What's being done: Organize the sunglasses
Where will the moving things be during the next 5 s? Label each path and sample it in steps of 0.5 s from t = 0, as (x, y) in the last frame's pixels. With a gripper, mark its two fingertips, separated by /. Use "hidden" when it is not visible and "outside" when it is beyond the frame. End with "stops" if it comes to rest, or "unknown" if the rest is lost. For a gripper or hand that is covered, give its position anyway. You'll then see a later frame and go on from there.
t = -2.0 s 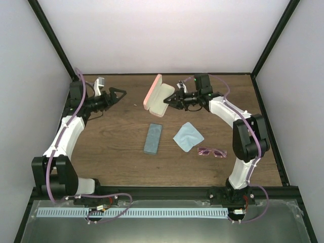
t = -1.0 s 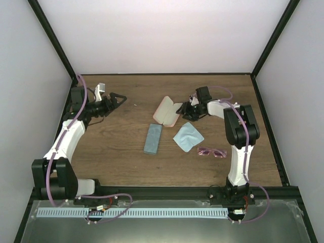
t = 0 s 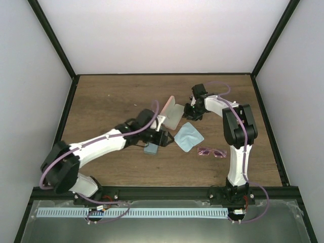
light blue cleaning cloth: (188, 137) (188, 137) (188, 137) (188, 137) (188, 137) (184, 144) (182, 146) (182, 146) (181, 147) (175, 150) (169, 154)
blue-grey rectangular case: (153, 139) (150, 135) (149, 133) (148, 132) (146, 131) (144, 130) stops
robot's left gripper: (166, 138)/(174, 140) (160, 142)/(169, 145) (156, 139)/(165, 141) (156, 139)/(166, 140) (155, 139)/(166, 140) (149, 139)/(160, 139) (152, 131)/(162, 132) (180, 140)/(187, 142) (174, 146)/(181, 148) (161, 153)/(170, 153) (158, 159)/(167, 157)
robot's right gripper: (184, 117)/(187, 118) (184, 117)/(187, 119) (183, 117)/(191, 120) (188, 135)/(189, 135) (188, 149)/(188, 149) (177, 161)/(178, 161) (182, 142)/(185, 142) (194, 139)/(196, 140) (193, 147)/(196, 148) (186, 152)/(188, 153) (175, 149)/(180, 150)

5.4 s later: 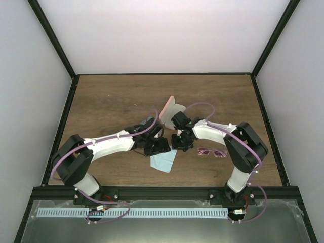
robot's left gripper: (160, 154)/(170, 151) (145, 149)/(155, 145) (145, 145)/(156, 143) (144, 145)/(156, 143) (142, 147)/(154, 144) (142, 147)/(154, 144) (148, 141)/(156, 141) (152, 141)/(157, 142) (156, 142)/(158, 142) stops

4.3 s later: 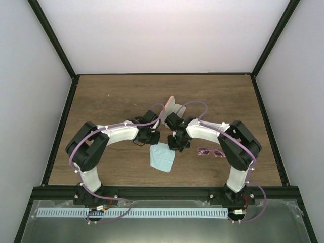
light blue cleaning cloth: (163, 157) (163, 157) (163, 153) (161, 137) (163, 137) (167, 147) (174, 152) (176, 151) (177, 149) (179, 147) (179, 146)
robot's left gripper: (156, 142)/(156, 142) (156, 142)/(156, 142) (155, 138)/(155, 138) (156, 125)/(156, 125) (155, 128)/(155, 128) (156, 139)/(156, 139) (157, 140)/(160, 140) (159, 139)/(167, 140) (165, 155)/(172, 156) (162, 137)/(168, 138) (164, 134)/(168, 135)
robot's right gripper: (174, 150)/(174, 150) (174, 148)/(174, 148) (174, 142)/(174, 142) (172, 131)/(172, 131) (171, 130)/(171, 130) (173, 139)/(173, 139) (178, 139)/(178, 139) (189, 145)/(189, 145) (189, 135)/(189, 135) stops

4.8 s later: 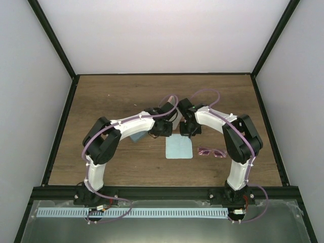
robot's left gripper: (163, 133)/(168, 133) (166, 135)/(169, 136) (167, 135)/(168, 135) (167, 135)/(167, 135) (165, 135)/(165, 135) (166, 133)/(166, 133) (166, 137)/(166, 137) (165, 137)/(165, 137) (166, 145)/(166, 145) (165, 146)/(165, 146) (168, 150)/(168, 150)
robot's right gripper: (188, 135)/(188, 135) (187, 135)/(187, 135) (187, 135)/(187, 135) (186, 135)/(186, 135) (184, 134)/(185, 134) (184, 135)/(184, 135) (185, 136)/(185, 136) (187, 140)/(187, 140) (187, 143)/(187, 143) (187, 144)/(187, 144) (188, 146)/(188, 146)

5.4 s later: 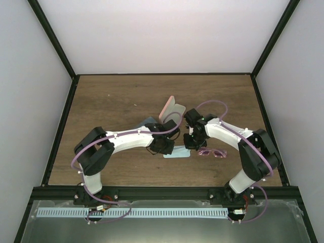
light blue cleaning cloth: (177, 152) (177, 152) (177, 152) (177, 152) (177, 152) (177, 152) (177, 152) (176, 151) (177, 140) (179, 127) hidden
robot's left gripper: (167, 151)/(167, 151) (166, 151)/(166, 151) (167, 149)/(167, 149) (166, 152)/(166, 152) (165, 152)/(168, 152) (165, 151)/(169, 152) (164, 154)/(169, 155) (167, 154)/(167, 154) (167, 149)/(167, 149) (172, 133)/(172, 133) (173, 127)/(173, 127)
robot's right gripper: (189, 148)/(189, 148) (189, 149)/(189, 149) (189, 149)/(189, 149) (188, 150)/(188, 150) (186, 150)/(191, 149) (185, 150)/(191, 150) (186, 151)/(190, 151) (186, 152)/(186, 152) (183, 142)/(183, 142) (181, 123)/(182, 123) (181, 113)/(181, 113)

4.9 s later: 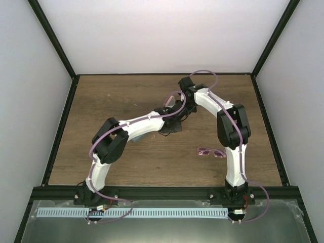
pink glasses case: (172, 113) (172, 113) (174, 115) (174, 123) (175, 125) stops
light blue cleaning cloth: hidden hidden (178, 120) (176, 128) (177, 129) stops
robot's left gripper: (173, 128)/(173, 128) (172, 127)/(172, 127) (168, 127)/(168, 127) (165, 130)/(165, 130) (167, 134)/(167, 134) (168, 133)/(168, 133) (169, 133)/(169, 133) (169, 133)/(170, 133) (168, 135)/(168, 135) stops
robot's right gripper: (181, 113)/(181, 113) (181, 113)/(181, 113) (182, 118)/(182, 118) (184, 128)/(185, 128) (184, 126)/(184, 126) (183, 121)/(183, 121) (185, 122)/(185, 122) (186, 123)/(186, 123) (187, 120)/(187, 120) (184, 119)/(188, 119) (185, 114)/(190, 114)

